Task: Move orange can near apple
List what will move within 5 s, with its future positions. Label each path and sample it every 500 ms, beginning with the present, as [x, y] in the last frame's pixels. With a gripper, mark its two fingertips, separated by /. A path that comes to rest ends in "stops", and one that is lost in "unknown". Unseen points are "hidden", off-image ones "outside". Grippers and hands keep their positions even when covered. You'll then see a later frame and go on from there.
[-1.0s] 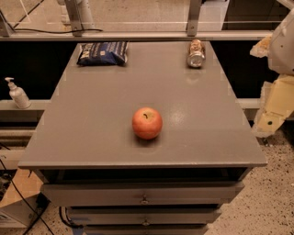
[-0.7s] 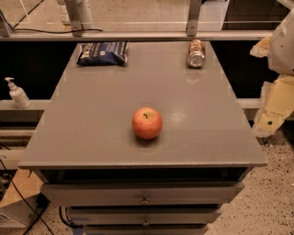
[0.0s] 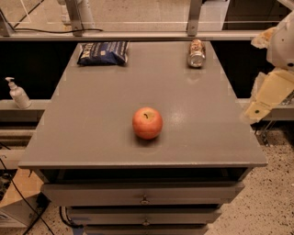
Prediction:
orange can: [196, 54] [196, 54] [196, 54] [196, 54] [196, 54] [196, 54] [196, 54] [196, 54] [196, 54] [196, 52] [194, 46]
robot gripper: [244, 122]/[242, 115] [225, 101]/[222, 95] [210, 83]/[208, 78] [209, 82]/[206, 77] [202, 78]/[200, 73] [195, 73]/[195, 68] [188, 68]/[189, 62] [181, 65]/[186, 58] [176, 66]/[188, 54] [181, 63]/[195, 52] [184, 58]/[199, 45]

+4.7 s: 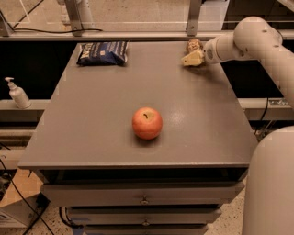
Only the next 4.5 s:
orange can: [196, 52] [194, 43] [192, 35] [190, 34] [188, 39] [184, 51] [177, 72] [171, 88] [164, 102] [164, 109]
robot gripper: [182, 62]/[198, 51] [185, 56]/[200, 42] [189, 49]/[202, 32] [187, 48]/[201, 31] [187, 54]/[199, 35] [185, 66]/[196, 46] [179, 87]/[189, 66] [176, 104]/[185, 81] [172, 119]/[182, 94] [170, 126]/[180, 98]

